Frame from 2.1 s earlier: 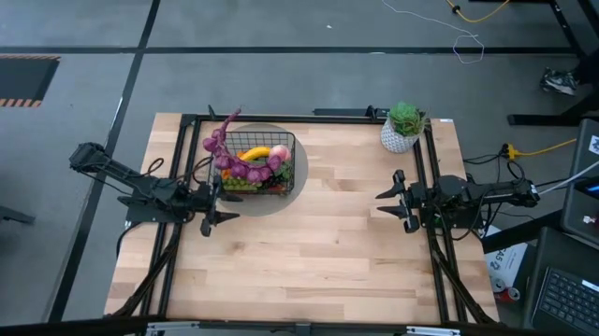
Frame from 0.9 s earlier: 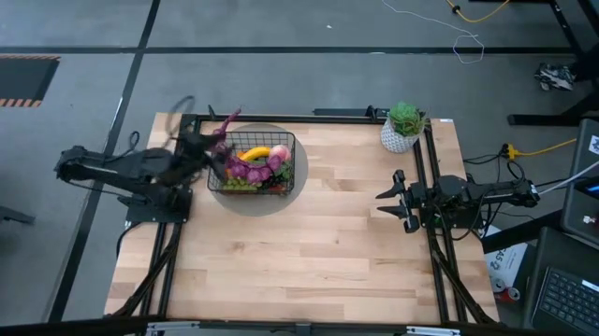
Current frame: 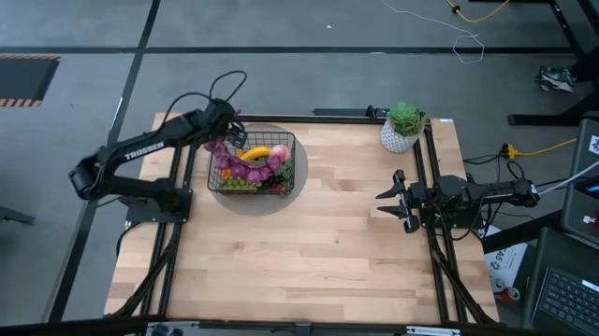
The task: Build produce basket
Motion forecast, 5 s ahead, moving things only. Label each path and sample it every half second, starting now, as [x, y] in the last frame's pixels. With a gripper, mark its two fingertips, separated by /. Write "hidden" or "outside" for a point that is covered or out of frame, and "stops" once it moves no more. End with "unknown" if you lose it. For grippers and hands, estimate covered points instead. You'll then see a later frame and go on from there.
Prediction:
purple onion string: [238, 158] [238, 158] [238, 158] [239, 159] [246, 166] [245, 170] [245, 166] [242, 164] [242, 165] stops
robot's left gripper: [225, 123]/[236, 129] [223, 123]/[234, 128] [217, 129]/[228, 135] [225, 134]/[228, 136] [235, 138]/[235, 138] [236, 151]/[236, 151] [236, 153]/[236, 153] [233, 148]/[234, 150] [227, 142]/[230, 151] [235, 136]/[237, 147] [234, 154]/[234, 163]

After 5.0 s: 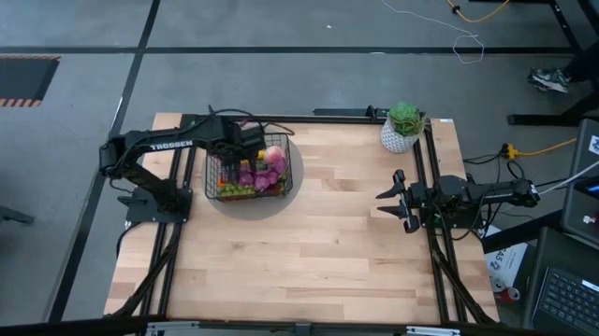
robot's left gripper: [234, 154]/[234, 163] [239, 162]/[238, 172] [239, 164]/[237, 170] [238, 163]/[238, 164] [241, 175]/[240, 175] [237, 176]/[237, 176] [244, 174]/[244, 177] [235, 169]/[236, 176] [243, 161]/[244, 168] [201, 148]/[207, 153] [195, 154]/[201, 158]

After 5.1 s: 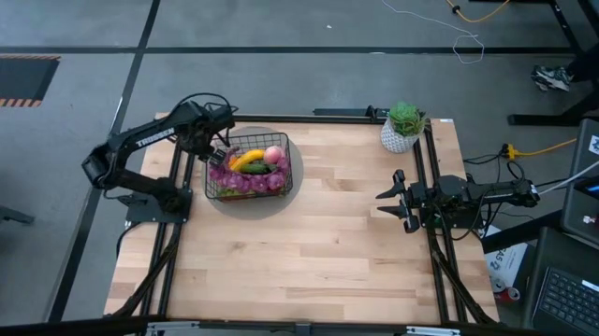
robot's left gripper: [194, 155]/[201, 158] [206, 151]/[212, 155] [212, 150]/[217, 155] [216, 164]/[219, 170] [236, 173]/[235, 180] [245, 185]/[243, 192] [242, 190]/[241, 197] [241, 192]/[240, 199] [239, 193]/[238, 201] [236, 198]/[234, 205] [237, 197]/[235, 205]

